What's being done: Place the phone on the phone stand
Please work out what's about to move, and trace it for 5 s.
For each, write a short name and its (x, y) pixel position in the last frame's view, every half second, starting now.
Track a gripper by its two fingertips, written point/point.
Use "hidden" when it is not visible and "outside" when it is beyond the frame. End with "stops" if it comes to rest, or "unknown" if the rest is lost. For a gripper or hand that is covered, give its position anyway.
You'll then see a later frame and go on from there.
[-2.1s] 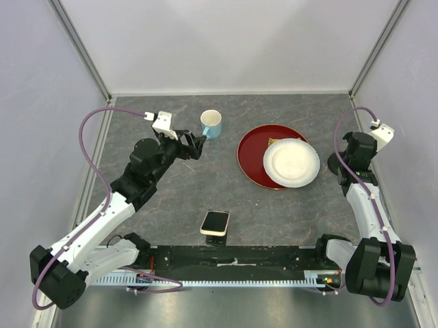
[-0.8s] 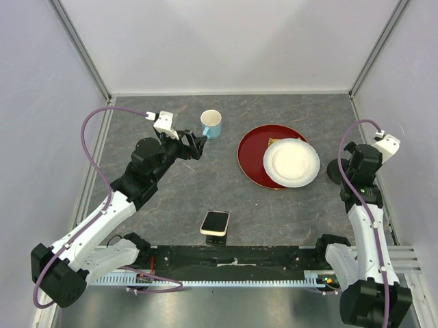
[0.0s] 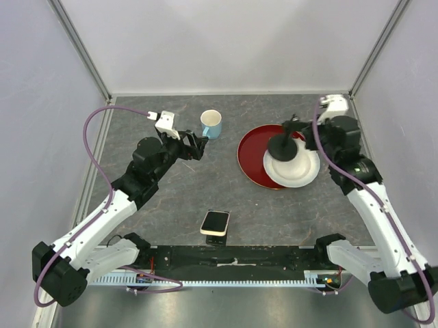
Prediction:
black phone stand: (284, 139) (241, 195) (250, 216) (247, 223) (252, 208) (246, 188) (219, 172) (216, 168) stops
robot's left gripper: (188, 132)/(207, 137) (189, 133)/(208, 137) (191, 133)/(210, 138) (210, 139)/(225, 147) (232, 153)/(240, 164) (223, 146)/(233, 157) (189, 131)/(206, 137) (183, 130)/(201, 134) (182, 130)/(200, 134) (180, 130)/(199, 133) (174, 131)/(197, 133)
robot's right gripper: (306, 130)/(306, 130) (255, 175)/(255, 175) (266, 191)/(266, 191) (256, 203)/(256, 203) (265, 195)/(265, 195) (262, 172)/(262, 172) (234, 158)/(234, 158) (224, 159)/(224, 159) (217, 158)/(224, 156) (210, 150)/(233, 145) (235, 123)/(258, 121)

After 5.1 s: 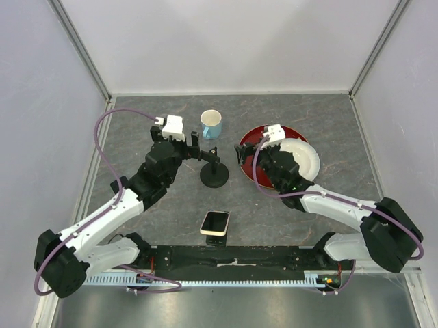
robot's left gripper: (172, 133)/(196, 135) (138, 155)/(160, 147) (117, 194)/(133, 179) (121, 201)/(136, 184) (125, 188)/(138, 171) (117, 210)/(128, 191) (124, 205)/(132, 185) (125, 201)/(135, 183) (125, 201)/(137, 184) stops
robot's right gripper: (237, 144)/(258, 138) (237, 142)/(257, 132) (241, 142)/(262, 132) (245, 143)/(267, 132) (249, 145)/(271, 133) (252, 144)/(273, 133) (254, 145)/(276, 134) (254, 145)/(276, 134) (255, 146)/(276, 135) (257, 145)/(279, 135) (258, 144)/(281, 134)

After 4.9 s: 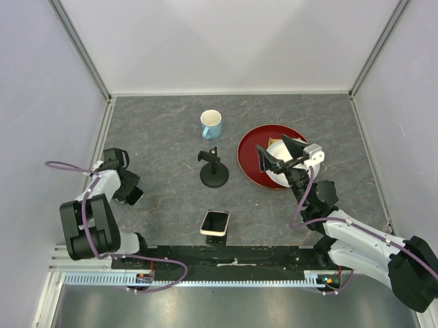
black phone in clear case: (127, 189) (129, 176) (147, 144) (188, 123) (209, 129) (206, 135) (214, 142) (223, 148) (226, 155) (230, 159) (233, 161)
robot's left gripper: (126, 200)/(135, 186) (131, 186)/(139, 172) (137, 160)/(146, 147) (187, 124)/(203, 125) (197, 137)/(213, 146) (194, 137)/(210, 148) (200, 141)/(215, 152) (212, 150)/(225, 163) (210, 146)/(224, 160) (219, 148)/(228, 162) (231, 162)/(233, 167)
robot's right gripper: (258, 144)/(281, 134) (259, 144)/(281, 134) (258, 144)/(280, 135) (241, 142)/(261, 131) (237, 137)/(255, 129) (232, 140)/(245, 132) (225, 143)/(233, 137) (224, 141)/(226, 140) (227, 144)/(228, 144) (234, 148)/(234, 147) (233, 151)/(233, 151)

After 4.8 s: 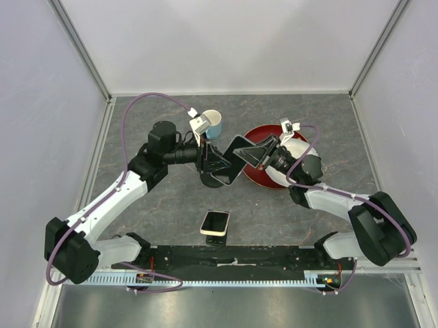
black phone in clear case: (233, 160) (233, 164) (232, 168) (229, 168) (224, 165) (215, 153) (218, 152) (215, 154) (214, 158) (212, 160) (209, 163)
robot's left gripper: (229, 160)/(231, 164) (235, 167)/(236, 170) (237, 172)/(237, 173) (233, 172)/(233, 173) (231, 172)/(231, 172) (218, 155)/(218, 156) (222, 155)/(222, 155) (221, 151)/(223, 156) (216, 146)/(218, 152) stops
robot's right gripper: (234, 149)/(234, 149) (233, 153)/(233, 152) (234, 156)/(234, 152) (233, 158)/(234, 150) (233, 158)/(233, 152) (224, 165)/(224, 155) (213, 170)/(212, 167) (210, 172)/(210, 172) (210, 178)/(210, 177) (209, 178)/(209, 177) (206, 180)/(206, 179)

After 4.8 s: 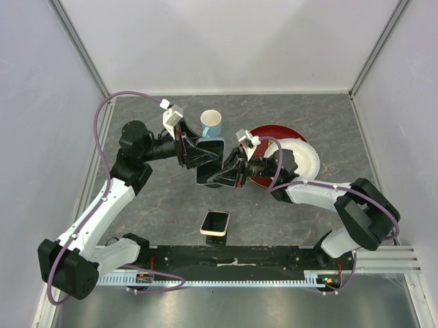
black phone stand: (214, 168) (214, 168) (214, 168) (214, 168) (214, 168) (214, 168) (214, 168) (212, 168) (209, 168) (206, 169) (205, 169)
black phone in clear case: (210, 161) (207, 164) (205, 163) (199, 159) (180, 149) (172, 146) (172, 146) (177, 149) (186, 154) (190, 156) (193, 153)
robot's left gripper: (215, 146)/(218, 155) (213, 145)/(215, 153) (214, 148)/(215, 149) (211, 144)/(211, 144) (177, 131)/(178, 132) (167, 128)/(168, 128) (169, 129)/(170, 129) (175, 131)/(176, 131) (188, 137)/(188, 138) (190, 140)/(190, 140) (197, 139)/(198, 139)
robot's right gripper: (207, 178)/(207, 178) (205, 181)/(205, 181) (205, 180)/(204, 179) (204, 176)/(206, 161) (208, 153)/(221, 144) (212, 149)/(224, 148) (215, 159)/(225, 158) (219, 160)/(223, 160) (219, 156)/(219, 156) (215, 156)/(217, 153) (223, 160)/(233, 148)

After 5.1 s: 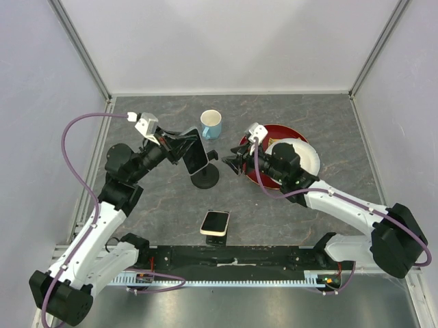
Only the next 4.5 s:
black phone in clear case: (194, 151) (188, 151) (187, 152) (188, 153) (190, 154) (193, 155) (202, 156) (210, 158) stops
robot's left gripper: (195, 134)/(196, 134) (188, 134)/(188, 134) (186, 135)/(187, 136) (189, 137)/(189, 137) (190, 137)/(191, 137) (192, 138)/(192, 138) (196, 138)/(196, 138) (219, 145)/(219, 145) (224, 148)/(224, 148) (220, 150)/(220, 151)
robot's right gripper: (224, 158)/(231, 150) (224, 161)/(230, 154) (219, 161)/(225, 155) (216, 159)/(222, 153) (215, 157)/(220, 153) (213, 156)/(218, 152) (215, 153)/(215, 153) (211, 151)/(211, 151) stops

